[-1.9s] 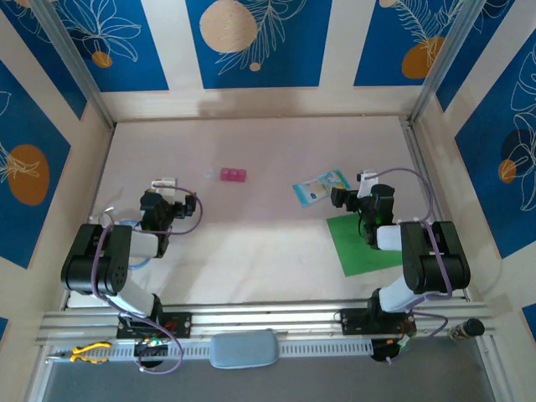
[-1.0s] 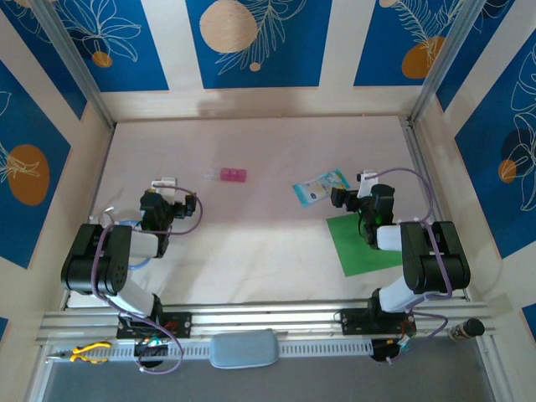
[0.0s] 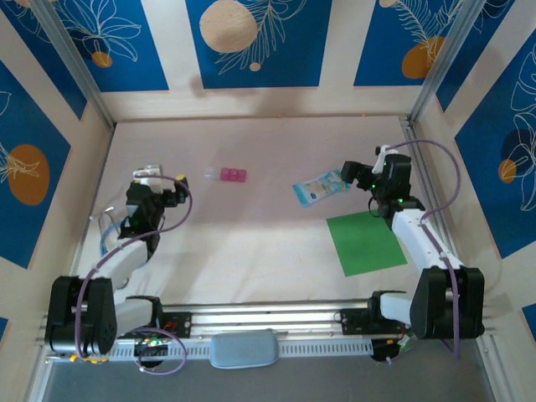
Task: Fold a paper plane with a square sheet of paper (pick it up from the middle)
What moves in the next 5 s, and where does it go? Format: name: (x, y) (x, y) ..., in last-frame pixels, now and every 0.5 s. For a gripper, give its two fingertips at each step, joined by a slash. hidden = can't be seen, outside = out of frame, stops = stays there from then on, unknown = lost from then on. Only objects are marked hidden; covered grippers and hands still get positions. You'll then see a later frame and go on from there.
green square paper sheet: (366, 242) (366, 242) (366, 242) (354, 243) (328, 248) (313, 252) (309, 251) (304, 250) (285, 247) (266, 244) (262, 244)
robot's left gripper: (149, 179)/(179, 178) (173, 202)/(195, 193) (186, 211)/(203, 201) (186, 212)/(203, 202) (186, 211)/(203, 202) (188, 214)/(205, 205) (210, 219)/(226, 212) (220, 218)/(237, 212) (208, 222)/(230, 218) (216, 226)/(239, 227) (241, 231)/(267, 238)
robot's right gripper: (349, 167)/(377, 173) (352, 209)/(370, 227) (347, 223)/(362, 241) (335, 229)/(350, 246) (303, 238)/(316, 254) (282, 231)/(296, 247) (307, 234)/(325, 245) (304, 242)/(321, 252) (271, 236)/(288, 248) (270, 224)/(290, 237) (311, 226)/(333, 242)

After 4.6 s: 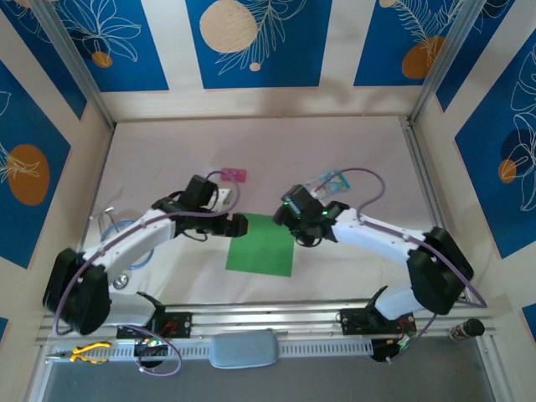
green square paper sheet: (262, 244) (262, 244) (262, 244) (262, 244) (262, 244) (262, 244) (262, 244) (263, 243) (266, 240) (272, 232) (279, 226)
robot's left gripper: (222, 227)/(245, 229) (243, 232)/(270, 238) (243, 236)/(271, 241) (244, 237)/(273, 242) (245, 238)/(274, 242) (246, 239)/(275, 243) (247, 239)/(275, 243) (251, 239)/(273, 243) (256, 238)/(271, 241) (262, 234)/(272, 236) (271, 224)/(279, 222)
robot's right gripper: (281, 219)/(301, 233) (313, 224)/(334, 239) (314, 228)/(336, 241) (314, 230)/(335, 243) (313, 232)/(335, 245) (312, 234)/(335, 248) (313, 236)/(336, 250) (313, 235)/(336, 249) (313, 234)/(336, 248) (315, 232)/(337, 247) (317, 228)/(340, 243)

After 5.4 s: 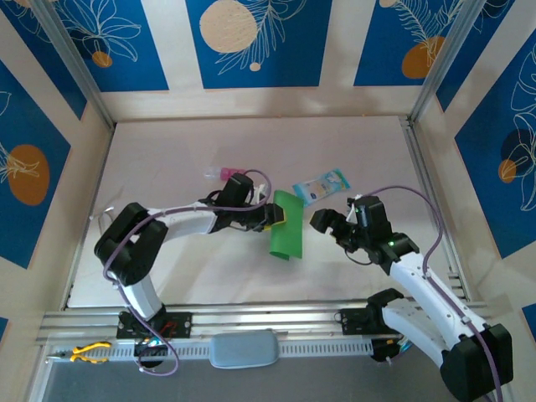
green square paper sheet: (287, 224) (282, 237) (278, 237) (273, 237) stops
robot's left gripper: (279, 224)/(286, 220) (271, 236)/(280, 232) (263, 233)/(276, 229) (257, 234)/(269, 232) (254, 233)/(265, 231) (254, 234)/(267, 232) stops
robot's right gripper: (314, 220)/(333, 233) (307, 225)/(323, 236) (302, 230)/(319, 240) (299, 230)/(315, 241) (298, 231)/(314, 241) (297, 231)/(314, 242) stops

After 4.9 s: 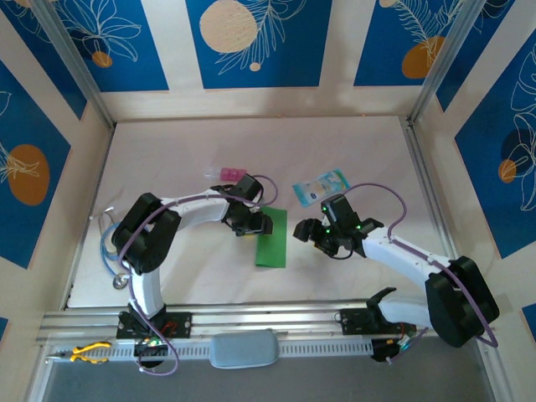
robot's left gripper: (254, 235)/(268, 234) (254, 235)/(269, 234) (254, 235)/(269, 235) (253, 235)/(269, 235) (253, 235)/(268, 235) (253, 235)/(268, 235) (254, 234)/(271, 233) (253, 222)/(257, 221) (264, 224)/(265, 224) (259, 233)/(259, 233) (260, 227)/(260, 227)
robot's right gripper: (298, 235)/(314, 244) (297, 235)/(314, 244) (297, 234)/(311, 242) (298, 237)/(302, 239) (285, 237)/(286, 237) (281, 239)/(281, 239) (282, 238)/(282, 238) (279, 232)/(279, 232) stops

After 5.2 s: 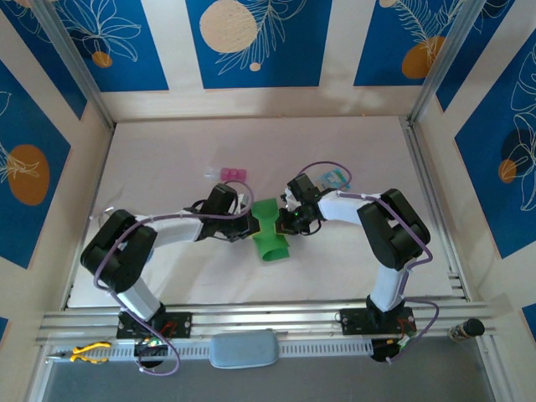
robot's left gripper: (260, 231)/(261, 230) (259, 241)/(259, 241) (264, 234)/(264, 234) (264, 245)/(264, 245) (265, 244)/(266, 243) (263, 253)/(264, 253) (262, 249)/(264, 249) (261, 258)/(263, 258) (256, 268)/(258, 267) (258, 224)/(260, 223) (258, 229)/(259, 228)

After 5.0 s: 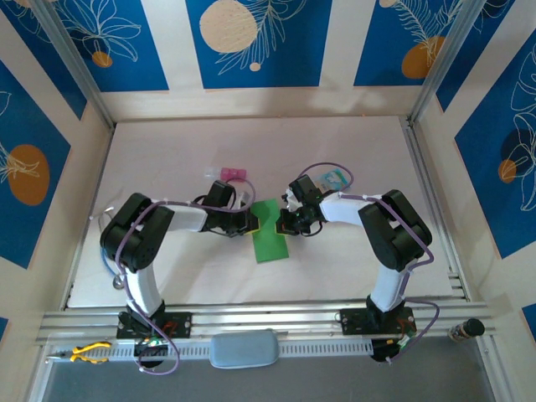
robot's left gripper: (258, 228)/(259, 228) (257, 226)/(259, 225) (256, 222)/(258, 221) (255, 220)/(256, 220) (253, 216)/(254, 215) (253, 211)/(254, 211) (252, 211)/(252, 211) (250, 210)/(250, 210) (249, 209)/(249, 209) stops

